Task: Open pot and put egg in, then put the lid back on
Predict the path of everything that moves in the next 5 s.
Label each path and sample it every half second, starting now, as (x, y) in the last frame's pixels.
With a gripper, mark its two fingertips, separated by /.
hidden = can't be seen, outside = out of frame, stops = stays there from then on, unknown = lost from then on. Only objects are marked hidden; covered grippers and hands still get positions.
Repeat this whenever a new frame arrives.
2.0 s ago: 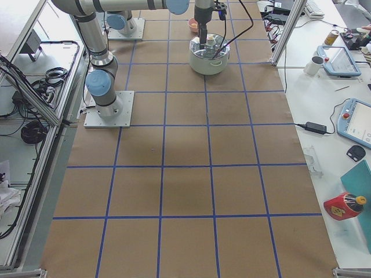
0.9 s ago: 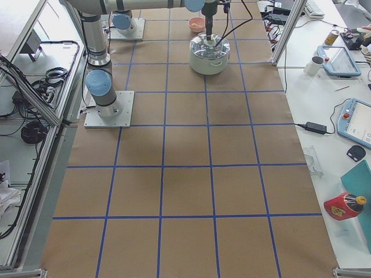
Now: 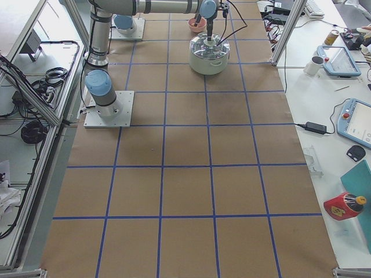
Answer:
robot's left gripper: (195, 22)/(195, 29) (194, 26)/(194, 32) (194, 28)/(194, 33) (194, 28)/(194, 32) (196, 20)/(196, 23) (199, 12)/(199, 16) (201, 13)/(202, 16) (206, 28)/(208, 32) (205, 45)/(207, 49) (206, 51)/(207, 55) (206, 51)/(207, 55)
robot's right gripper: (210, 32)/(209, 41) (209, 36)/(209, 44) (211, 37)/(211, 45) (211, 37)/(211, 45) (210, 40)/(210, 45) (211, 36)/(211, 41) (212, 33)/(213, 38) (213, 40)/(215, 46) (213, 42)/(215, 48) stops

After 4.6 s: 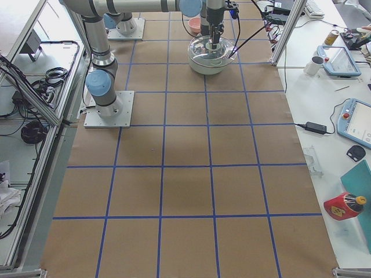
glass pot lid: (212, 51) (212, 51) (212, 52) (212, 50) (211, 48) (210, 45) (209, 42) (208, 42) (207, 43) stops
robot's left gripper: (206, 51)/(207, 55) (206, 51)/(207, 55) (206, 47)/(208, 53) (197, 28)/(200, 36) (191, 10)/(192, 17) outside outside stops
robot's right gripper: (213, 43)/(215, 49) (213, 44)/(215, 50) (213, 44)/(214, 50) (213, 44)/(214, 50) (214, 37)/(215, 43) (213, 33)/(213, 39) (210, 33)/(210, 38) (210, 35)/(210, 40) (209, 37)/(209, 42) stops

